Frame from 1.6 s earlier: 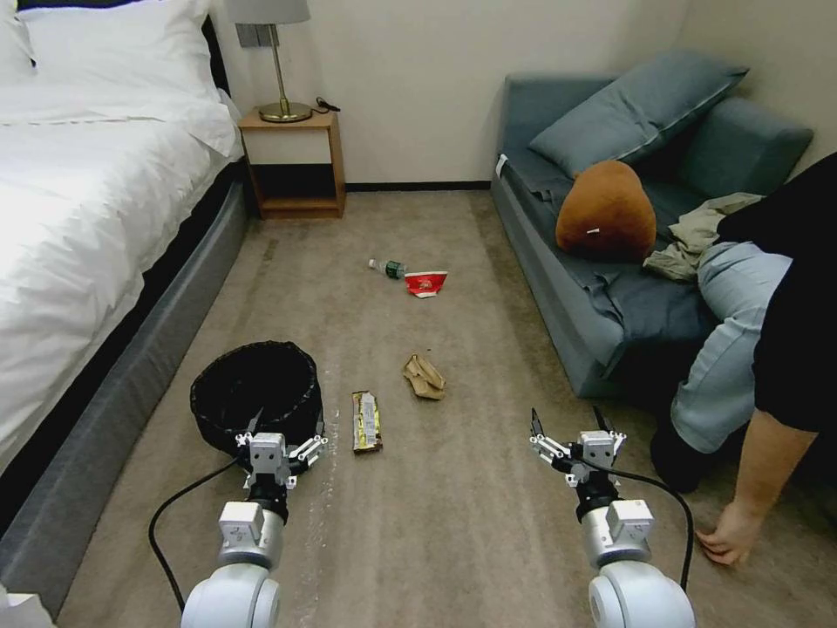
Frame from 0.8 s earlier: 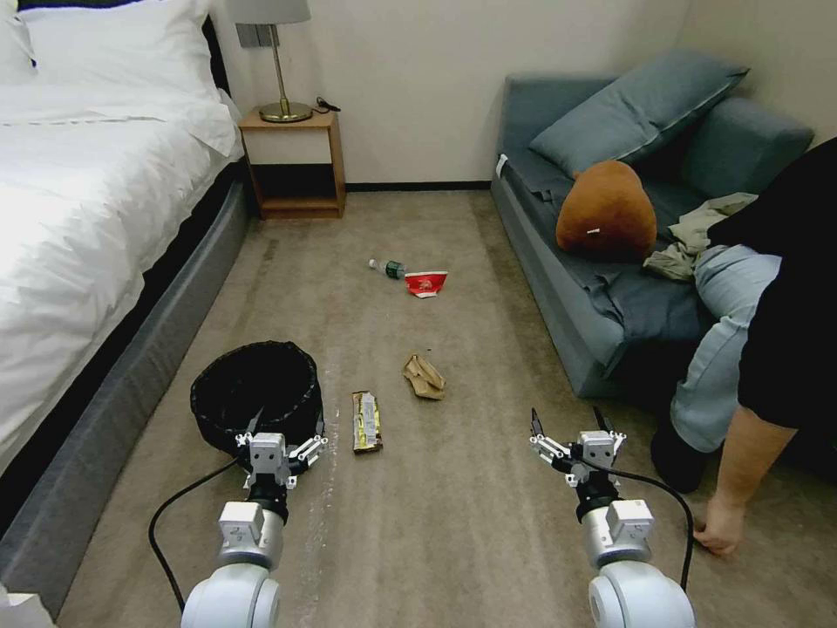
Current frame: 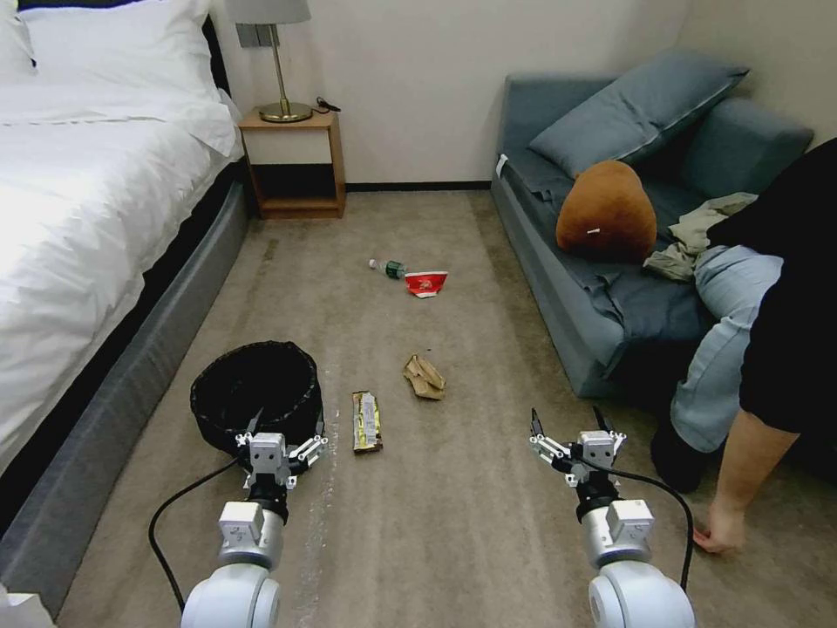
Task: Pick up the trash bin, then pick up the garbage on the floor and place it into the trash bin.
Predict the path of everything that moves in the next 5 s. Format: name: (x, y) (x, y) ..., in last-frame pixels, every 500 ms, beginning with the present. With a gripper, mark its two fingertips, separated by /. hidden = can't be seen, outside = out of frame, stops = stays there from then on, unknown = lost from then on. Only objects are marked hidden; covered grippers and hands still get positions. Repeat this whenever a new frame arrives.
robot's left gripper: (263, 415)/(322, 417) (263, 415)/(322, 417) (263, 415)/(322, 417) (202, 371)/(261, 366) (124, 313)/(188, 300) (123, 319)/(187, 306) (122, 332)/(172, 318) (130, 367)/(183, 350) (162, 377)/(212, 361) (171, 391)/(218, 376) (176, 398)/(222, 384)
robot's right gripper: (595, 411)/(535, 413) (595, 411)/(535, 413) (595, 411)/(535, 413) (687, 412)/(621, 402) (709, 414)/(642, 400) (709, 416)/(641, 402) (701, 417)/(634, 404) (681, 413)/(616, 403) (680, 414)/(616, 404) (668, 417)/(606, 407) (661, 417)/(599, 408)

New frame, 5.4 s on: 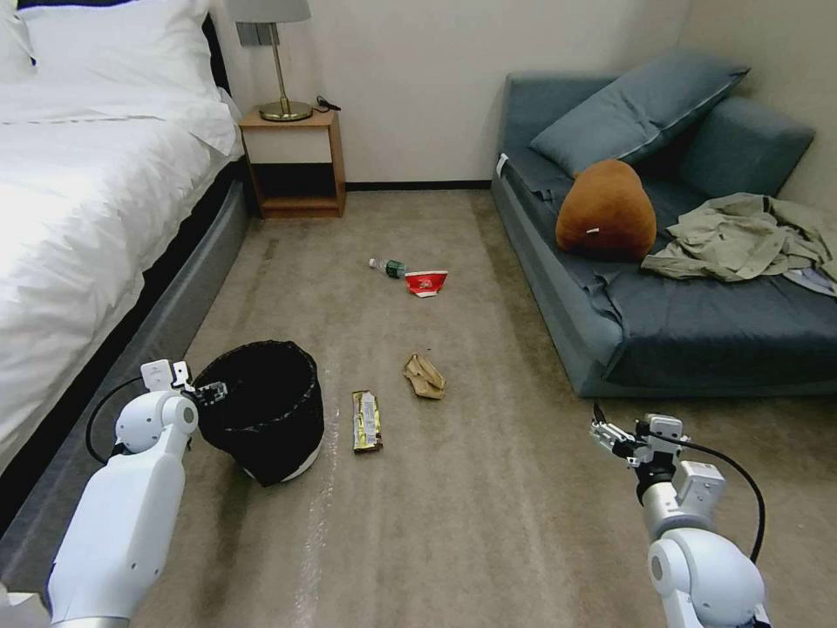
trash bin with black liner: (258, 411) (245, 413) (233, 415) (222, 411) (215, 388) (206, 380) (208, 379) (207, 381) (208, 383) stops
robot's left gripper: (179, 401)/(220, 389) (193, 402)/(207, 398) (182, 400)/(185, 399) (168, 378)/(171, 377) (150, 348)/(152, 347) (140, 340)/(143, 339) (142, 340)/(145, 340) (141, 343)/(144, 342) (142, 341)/(145, 341) (142, 342)/(144, 342) (152, 347)/(154, 347)
robot's right gripper: (658, 417)/(597, 408) (661, 417)/(599, 407) (658, 424)/(595, 416) (651, 427)/(588, 420) (632, 424)/(570, 421) (614, 421)/(555, 422) (604, 420)/(547, 423) (595, 424)/(539, 428) (593, 424)/(538, 428) stops

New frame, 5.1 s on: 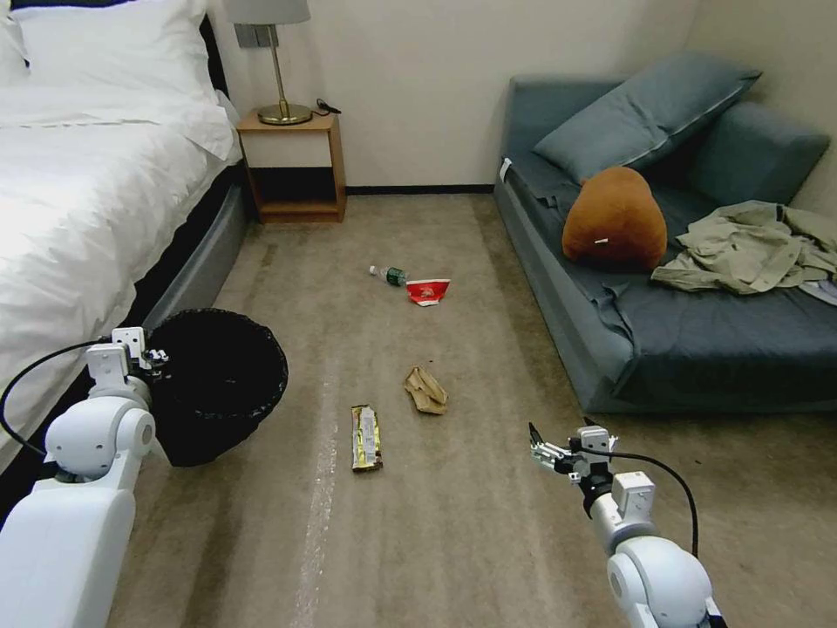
trash bin with black liner: (213, 386) (208, 385) (208, 385) (206, 385) (206, 384) (207, 383) (212, 379) (224, 370) (218, 374) (221, 377) (230, 382)
yellow snack wrapper: (366, 438) (364, 455) (364, 475) (359, 496) (356, 526) (354, 557) (351, 577) stops
crumpled brown paper bag: (425, 391) (425, 406) (428, 423) (427, 439) (428, 462) (429, 487) (428, 498) stops
robot's right gripper: (585, 422)/(531, 427) (578, 421)/(525, 427) (577, 422)/(524, 428) (573, 425)/(520, 432) (573, 428)/(520, 435) (572, 429)/(519, 437) (548, 428)/(497, 441) (466, 446)/(425, 471) (392, 471)/(357, 508) (354, 508)/(321, 552) (351, 528)/(321, 575)

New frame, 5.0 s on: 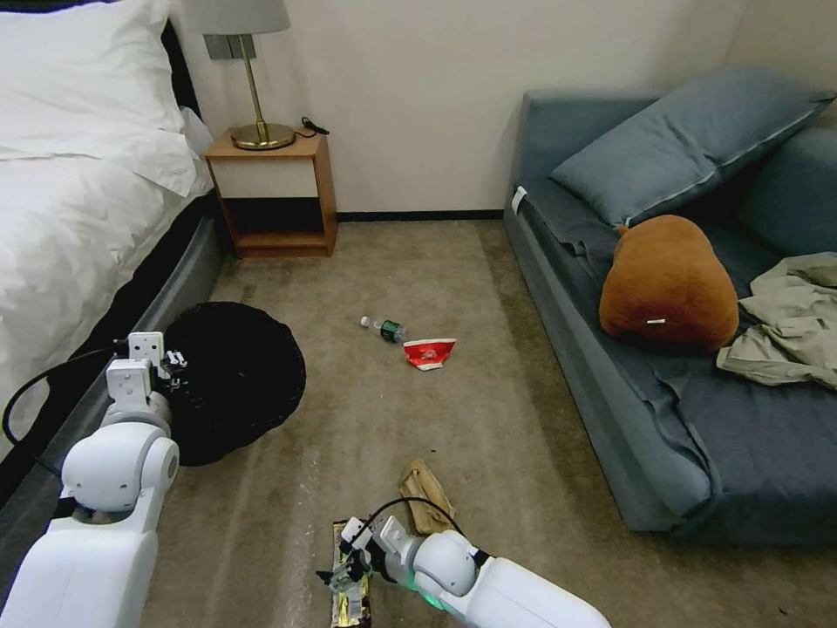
trash bin with black liner: (230, 382) (233, 387) (232, 386) (232, 385) (232, 385) (236, 383) (240, 381) (258, 377) (276, 374) stops
yellow snack wrapper: (351, 577) (351, 577) (351, 573) (352, 569) (354, 565) (374, 483) (394, 402) (348, 332) (272, 320) (274, 356) (270, 369)
robot's left gripper: (166, 343)/(168, 343) (169, 348)/(172, 348) (169, 351)/(171, 351) (167, 348)/(170, 348) (167, 345)/(169, 345) (169, 348)/(172, 348) (175, 344)/(178, 344) (205, 340)/(208, 341) (225, 335)/(227, 335) stops
robot's right gripper: (351, 528)/(321, 575) (374, 524)/(345, 567) (372, 535)/(344, 580) (363, 542)/(343, 575) (356, 553)/(351, 561) (364, 504)/(364, 505) (392, 398)/(392, 398) (359, 322)/(359, 322) (264, 317)/(263, 317) (283, 356)/(271, 366) (308, 348)/(276, 378)

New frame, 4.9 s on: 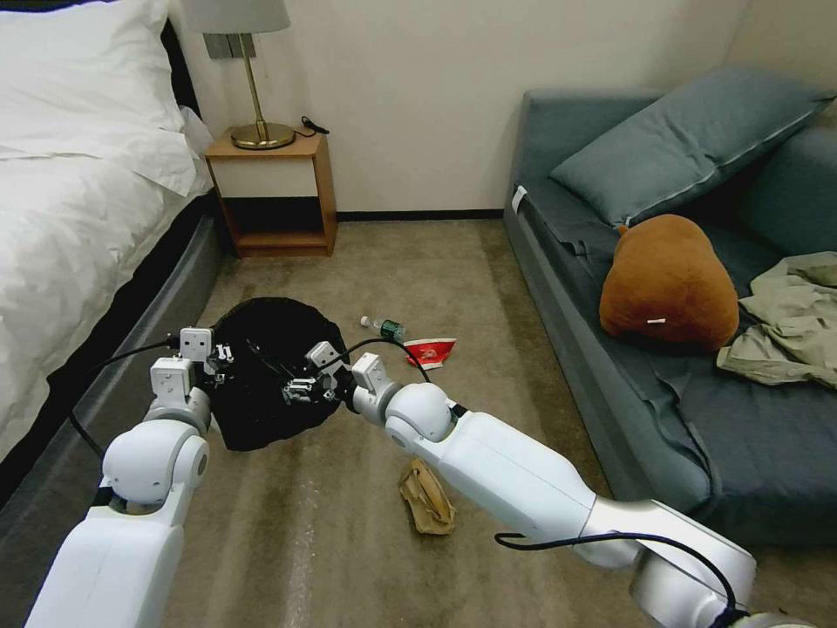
crumpled brown paper bag: (428, 498) (428, 498) (428, 498) (428, 498) (428, 498) (428, 498) (428, 498) (429, 499) (437, 498) (444, 474) (444, 403)
robot's left gripper: (220, 335)/(223, 335) (210, 339)/(213, 339) (202, 334)/(204, 334) (201, 336)/(203, 336) (203, 336)/(205, 336) (204, 334)/(206, 334) (206, 335)/(208, 335) (207, 337)/(210, 337) stops
robot's right gripper: (303, 350)/(275, 376) (335, 327)/(297, 361) (393, 337)/(358, 369) (431, 397)/(402, 432) (427, 466)/(404, 506) (435, 477)/(411, 516) (438, 479)/(413, 517) (433, 495)/(419, 519) (437, 500)/(436, 502) (451, 473)/(451, 473) (458, 398)/(458, 398)

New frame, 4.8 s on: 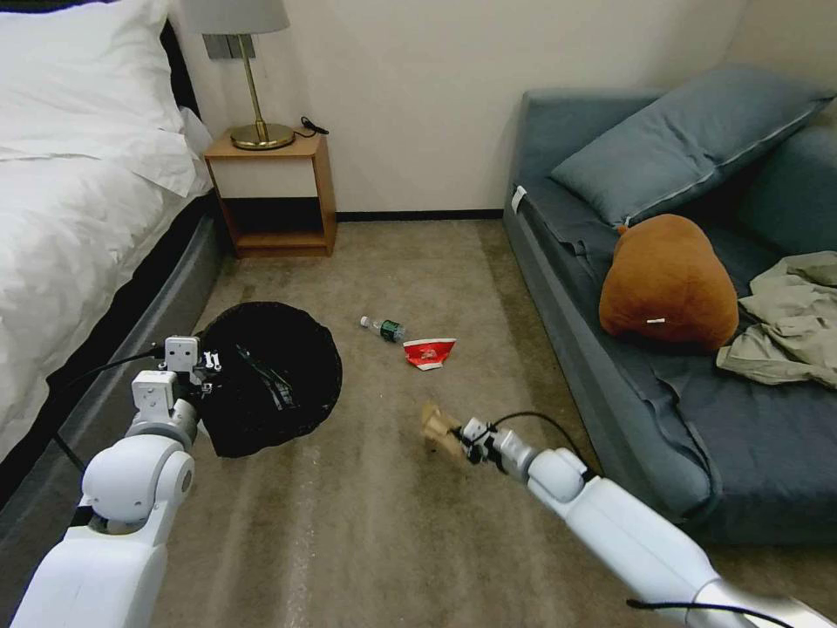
trash bin with black liner: (268, 378) (269, 379) (272, 383) (275, 386) (276, 387) (269, 380) (256, 375) (244, 375) (247, 375) (243, 379) (243, 384)
yellow snack wrapper: (268, 378) (269, 379) hidden hidden hidden hidden (238, 389) (227, 388) (229, 388) (224, 392) (224, 396)
crumpled brown paper bag: (446, 433) (441, 357) (383, 365) (325, 373) (279, 380) (282, 383) (276, 384) (266, 382) (269, 383) (265, 386) (265, 390)
robot's left gripper: (209, 341)/(211, 341) (211, 343)/(213, 343) (212, 352)/(215, 352) (217, 350)/(220, 350) (220, 351)/(222, 351) (206, 343)/(208, 343) (196, 339)/(198, 339) (181, 343)/(183, 343) (185, 342)/(187, 342) (180, 346)/(182, 346) (180, 352)/(182, 352)
robot's right gripper: (453, 432)/(453, 432) (448, 356)/(448, 356) (382, 317)/(381, 318) (276, 353)/(275, 354) (293, 373)/(283, 384) (318, 359)/(285, 394) (369, 315)/(328, 347) (465, 315)/(426, 338) (514, 364)/(473, 376) (524, 380)/(482, 391) (524, 386)/(482, 398)

